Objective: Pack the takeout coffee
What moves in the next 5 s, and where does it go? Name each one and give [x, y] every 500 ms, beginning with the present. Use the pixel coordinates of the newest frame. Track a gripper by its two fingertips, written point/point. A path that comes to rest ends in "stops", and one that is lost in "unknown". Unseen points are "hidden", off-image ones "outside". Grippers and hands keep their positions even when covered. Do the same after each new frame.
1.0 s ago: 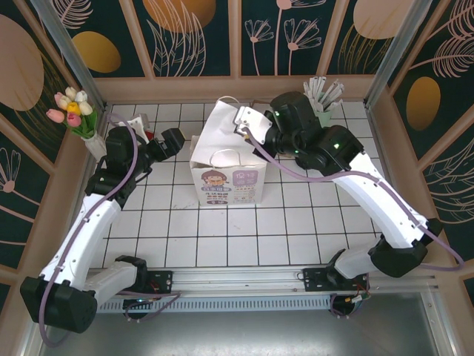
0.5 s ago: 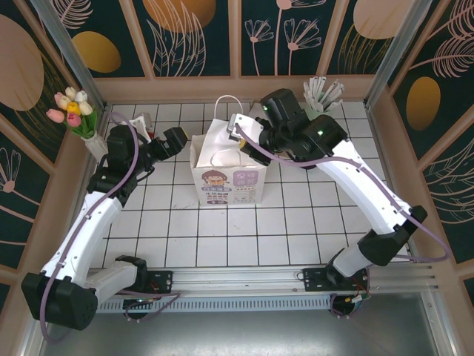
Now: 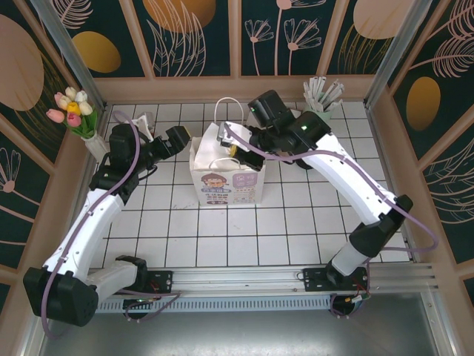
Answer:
white paper napkin: [227, 154] [227, 165] [229, 164] [230, 163] [231, 162] [236, 162] stops
robot's left gripper: [168, 142]/[186, 132] [167, 147]/[186, 136] [159, 153]/[179, 140] [165, 179]/[184, 163] [177, 186]/[196, 171] [182, 187]/[200, 172] [139, 174]/[164, 161] [110, 182]/[134, 168] [123, 166]/[148, 160] stops
robot's right gripper: [233, 157]/[233, 157] [234, 156]/[236, 143] [242, 150]/[259, 119] [296, 116]/[330, 111] [332, 148]/[359, 157] [322, 158]/[347, 164] [322, 160]/[346, 167] [326, 156]/[351, 163] [324, 157]/[350, 163] [322, 164]/[349, 170] [328, 158]/[353, 165]

